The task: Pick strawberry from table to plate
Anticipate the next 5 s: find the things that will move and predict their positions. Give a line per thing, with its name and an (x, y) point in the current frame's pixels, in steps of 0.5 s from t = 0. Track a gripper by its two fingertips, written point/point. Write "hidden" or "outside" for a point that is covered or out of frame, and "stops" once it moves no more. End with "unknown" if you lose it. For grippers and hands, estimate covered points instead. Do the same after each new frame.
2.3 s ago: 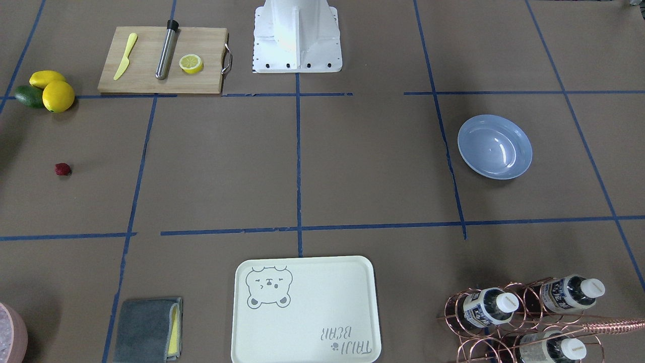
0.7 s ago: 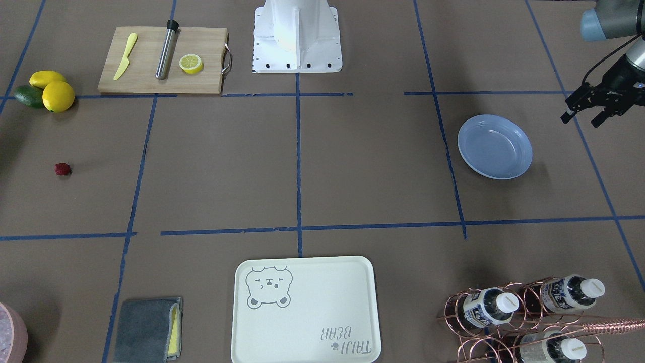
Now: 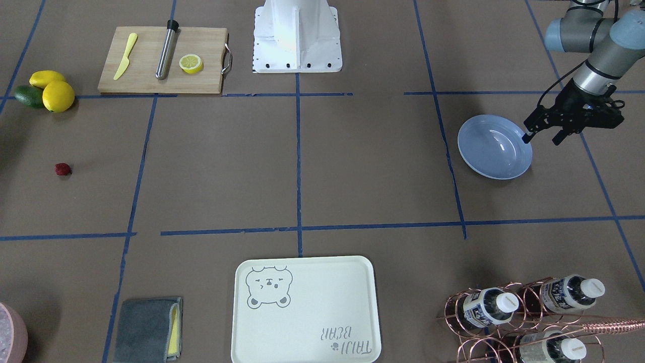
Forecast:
blue plate: (495, 147) (495, 147) (495, 147) (495, 147) (495, 147) (493, 148) (501, 160) (458, 168) (377, 169) (332, 168) (316, 164)
robot's left gripper: (554, 143)/(526, 141) (542, 151)/(517, 149) (537, 153)/(516, 152) (534, 153)/(518, 152) (533, 154)/(520, 153) (526, 153)/(524, 153) (535, 152)/(533, 152) (534, 178)/(532, 178) (434, 172)/(432, 172) (345, 146)/(344, 146) (334, 139)/(330, 140)

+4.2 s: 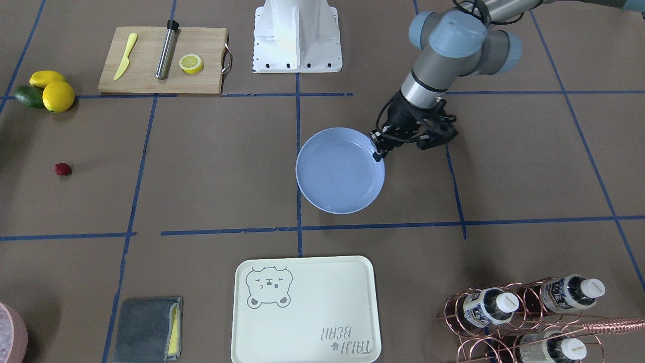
blue plate: (340, 170) (324, 166) (309, 161) (295, 157) stops
robot's left gripper: (381, 158)/(379, 159) (334, 140)/(333, 141) (341, 138)/(327, 141) (367, 140)/(337, 146) (405, 141)/(371, 148) (417, 142)/(382, 149) stops
robot's right gripper: outside outside outside outside (11, 166)/outside (52, 162)/(16, 166) (67, 166)/(30, 169) (71, 169)/(38, 172) (73, 169)/(48, 171) (78, 171)/(54, 174) (78, 173)/(55, 175)

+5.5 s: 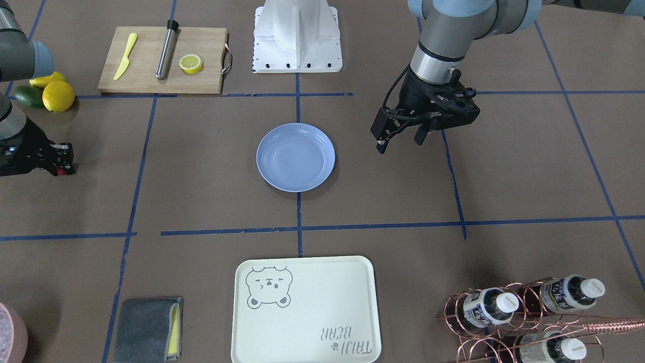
red strawberry: (63, 169) (100, 173) (138, 177) (196, 175) (264, 170) (280, 165) (292, 160) stops
robot's left gripper: (416, 143)/(381, 150) (419, 144)/(384, 150) (449, 155)/(410, 158) (512, 165)/(469, 166) (577, 163)/(532, 160) (610, 159)/(563, 155) (612, 160)/(565, 156) (613, 160)/(566, 156) (613, 160)/(567, 156) (609, 158)/(564, 153) (618, 154)/(574, 151)
robot's right gripper: (73, 173)/(57, 174) (71, 174)/(58, 175) (123, 186)/(109, 187) (215, 173)/(201, 175) (275, 174)/(262, 176) (298, 165)/(286, 166) (303, 162)/(291, 163) (306, 163)/(292, 164) (309, 161)/(274, 164) (205, 174)/(160, 178) (59, 181)/(6, 189)

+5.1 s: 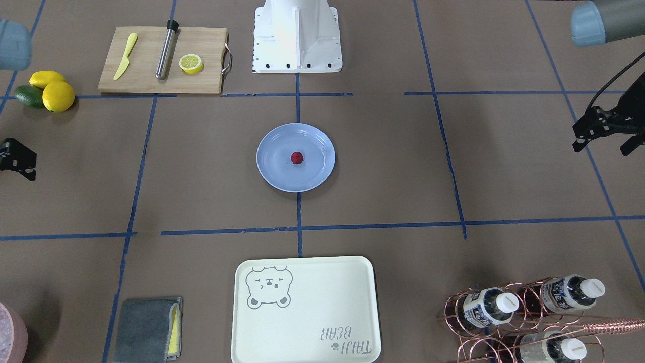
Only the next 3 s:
robot's left gripper: (622, 153)/(577, 149) outside/(620, 143) outside/(634, 135) outside/(634, 132) outside/(641, 126) outside outside
robot's right gripper: (35, 178)/outside outside outside outside outside stops

